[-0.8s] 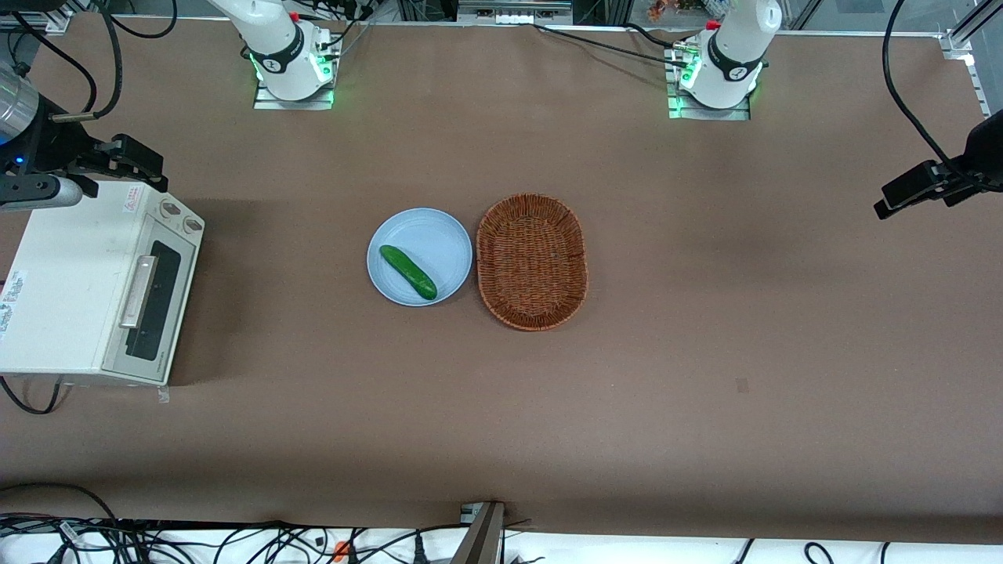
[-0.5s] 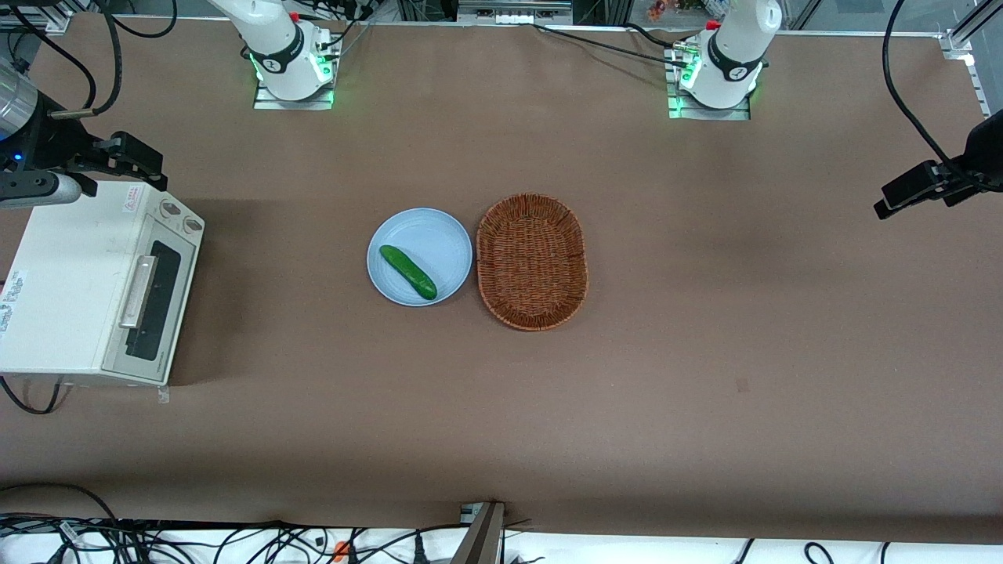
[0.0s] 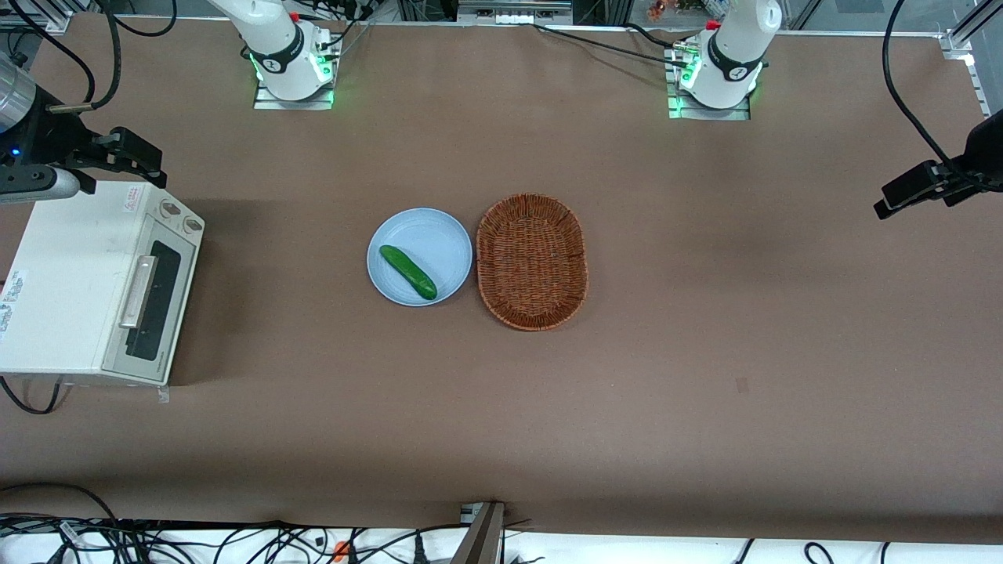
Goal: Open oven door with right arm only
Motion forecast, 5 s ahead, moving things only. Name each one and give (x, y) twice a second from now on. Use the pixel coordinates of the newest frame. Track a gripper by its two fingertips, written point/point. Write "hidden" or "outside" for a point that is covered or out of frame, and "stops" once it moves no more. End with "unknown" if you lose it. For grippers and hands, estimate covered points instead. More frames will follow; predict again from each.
gripper: (96, 188)/(160, 182) (96, 188)/(160, 182) (95, 189)/(159, 183) (94, 190)/(158, 185) (113, 205)/(174, 200) (149, 248)/(169, 245) (151, 290)/(152, 290) (145, 298)/(145, 298) (136, 293)/(136, 293) (137, 293)/(138, 293) (167, 296)/(167, 296)

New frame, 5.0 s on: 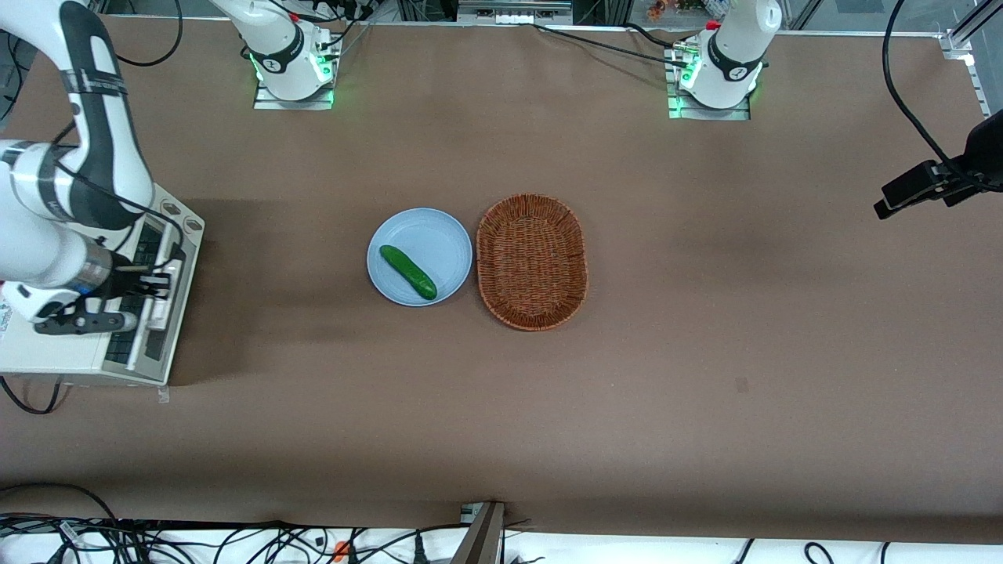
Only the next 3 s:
white toaster oven door: (165, 304) (199, 308) (213, 312) stops
gripper: (162, 295)/(163, 295) (233, 308)/(234, 308) (258, 316)/(259, 316) (268, 314)/(289, 319) (222, 314)/(268, 320) (153, 219)/(211, 220) (131, 190)/(191, 187)

